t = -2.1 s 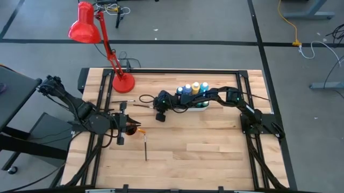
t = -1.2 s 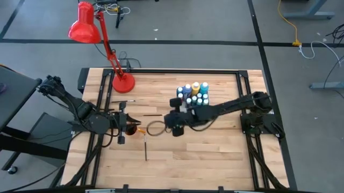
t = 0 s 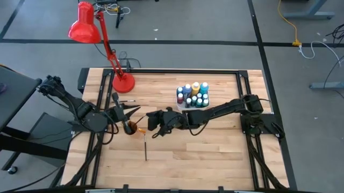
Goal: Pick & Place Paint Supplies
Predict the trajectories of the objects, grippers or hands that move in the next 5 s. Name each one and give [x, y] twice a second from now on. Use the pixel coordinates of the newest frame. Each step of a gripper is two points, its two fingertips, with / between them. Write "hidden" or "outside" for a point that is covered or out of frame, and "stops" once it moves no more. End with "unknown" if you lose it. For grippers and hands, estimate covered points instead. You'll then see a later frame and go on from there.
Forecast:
thin dark paintbrush: [138, 122] [136, 122] [136, 126] [134, 126] [131, 126] stops
robot's left gripper: [140, 105]/[140, 107] [141, 109]/[141, 110] [141, 108]/[141, 110] [141, 109]/[141, 110] [138, 103]/[139, 105] [134, 86]/[138, 93] [124, 85]/[129, 90] [131, 94]/[134, 99] [136, 98]/[138, 103] [134, 99]/[136, 104] [133, 102]/[134, 103]
robot's right gripper: [147, 114]/[147, 114] [145, 115]/[145, 115] [145, 119]/[144, 119] [142, 122]/[141, 123] [145, 110]/[145, 109] [172, 110]/[172, 108] [182, 106]/[182, 103] [184, 106]/[184, 104] stops

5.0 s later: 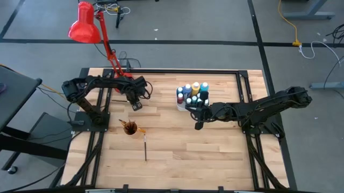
small black paintbrush with silver ferrule: [124, 101] [128, 98] [132, 95] [131, 106] [131, 121] [133, 124] hidden hidden [125, 124] [126, 125] [128, 127]
robot's left gripper: [133, 102]/[134, 103] [136, 98]/[136, 98] [138, 91]/[138, 91] [133, 106]/[133, 106] [135, 122]/[135, 122] [139, 125]/[139, 126] [142, 125]/[142, 127] [141, 105]/[141, 108] [123, 94]/[127, 100] [119, 108]/[122, 113] [120, 117]/[121, 124]
robot's right gripper: [185, 108]/[185, 106] [185, 108]/[185, 106] [185, 107]/[185, 105] [185, 107]/[185, 105] [184, 107]/[185, 105] [183, 109]/[184, 107] [182, 111]/[182, 109] [181, 114]/[181, 112] stops

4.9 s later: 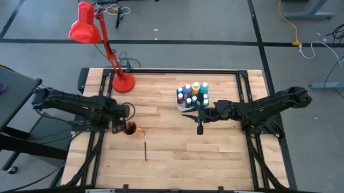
robot's left gripper: [119, 118]/[121, 124] [124, 116]/[125, 122] [123, 111]/[125, 118] [118, 110]/[118, 117] [121, 113]/[120, 120] [126, 113]/[124, 120] [125, 113]/[124, 119] [127, 112]/[126, 119] [129, 112]/[128, 119] [127, 105]/[128, 111] [128, 107]/[128, 113]
robot's right gripper: [181, 114]/[181, 112] [181, 114]/[181, 112] [181, 114]/[181, 112] [181, 114]/[181, 112] [181, 114]/[181, 112] [181, 115]/[181, 113] [181, 115]/[181, 112] [181, 115]/[181, 113] [181, 115]/[181, 113] [178, 119]/[178, 117] [161, 128]/[161, 120]

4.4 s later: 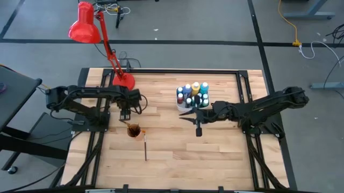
orange paintbrush: [132, 126] [132, 126] [132, 126] [132, 126] [132, 126] [132, 126] [131, 126] [146, 124] [162, 122] [167, 121] [166, 120]
robot's left gripper: [127, 106]/[128, 113] [128, 108]/[128, 114] [127, 105]/[128, 111] [127, 105]/[128, 111] [127, 104]/[128, 111] [127, 105]/[128, 111] [127, 105]/[128, 111] [127, 104]/[128, 111] [129, 97]/[131, 103] [157, 93]/[158, 100] [167, 115]/[166, 122]
robot's right gripper: [180, 117]/[180, 115] [164, 126]/[164, 119] [150, 133]/[150, 127] [144, 132]/[145, 127] [145, 134]/[145, 129] [144, 134]/[144, 130] [144, 132]/[144, 132] [152, 127]/[152, 127] [172, 117]/[172, 117] [179, 119]/[179, 119] [177, 119]/[177, 119]

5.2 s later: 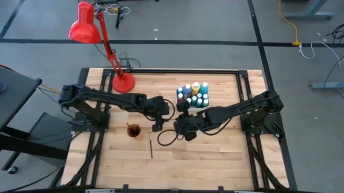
orange paintbrush: [165, 120] [161, 118] [156, 116] [135, 114] [133, 123] [134, 126] stops
long black paintbrush with silver ferrule: [150, 145] [150, 145] [150, 145] [150, 145] [150, 145] [150, 145] [150, 145] [150, 145] [150, 144] [157, 137] [169, 133]
robot's left gripper: [168, 114]/[168, 121] [168, 119]/[168, 121] [160, 115]/[160, 116] [144, 113]/[144, 113] [141, 123]/[141, 124] [140, 121]/[141, 124] stops
robot's right gripper: [177, 119]/[177, 119] [174, 119]/[174, 119] [174, 122]/[174, 116] [174, 125]/[173, 119] [172, 131]/[171, 124] [166, 139]/[163, 133] [150, 149]/[147, 143] [148, 137]/[149, 132] [149, 135]/[151, 130] [154, 130]/[154, 128] [156, 125]/[157, 120]

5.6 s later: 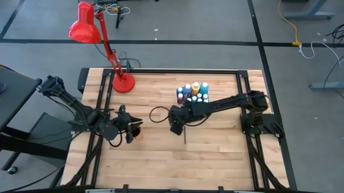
long black paintbrush with silver ferrule: [185, 131] [193, 131] [200, 132] [201, 132] [199, 132] [196, 131] [192, 131] [188, 132] [184, 132] [184, 130] [187, 127]
robot's right gripper: [174, 121]/[177, 115] [200, 132]/[203, 127] [199, 126]/[202, 121] [206, 121]/[204, 116] [207, 121]/[203, 117] [205, 123]/[202, 121] [202, 123]/[202, 123] [191, 124]/[191, 124] [192, 128]/[191, 127] [196, 130]/[196, 127] [196, 129]/[195, 123]

